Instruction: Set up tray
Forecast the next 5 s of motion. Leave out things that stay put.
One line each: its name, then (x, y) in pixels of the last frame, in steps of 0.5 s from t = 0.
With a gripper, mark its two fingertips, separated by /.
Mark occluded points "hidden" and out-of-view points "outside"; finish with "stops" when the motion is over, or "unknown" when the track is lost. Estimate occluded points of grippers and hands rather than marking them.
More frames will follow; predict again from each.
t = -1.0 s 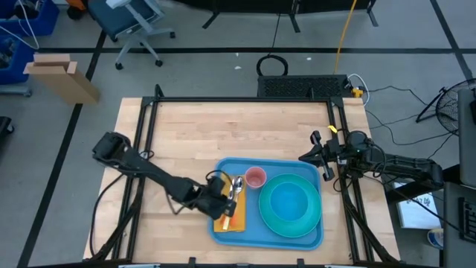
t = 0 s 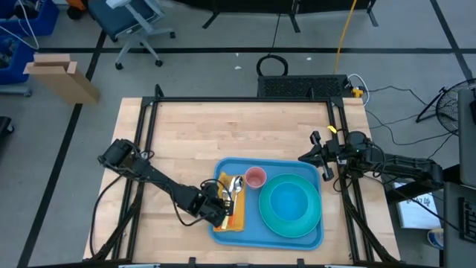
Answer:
robot's left gripper: (221, 206)/(223, 206) (223, 203)/(228, 205) (235, 196)/(235, 196) (243, 158)/(243, 158) (206, 154)/(206, 154) (197, 152)/(197, 152) (194, 152)/(194, 152) (189, 151)/(189, 151) stops

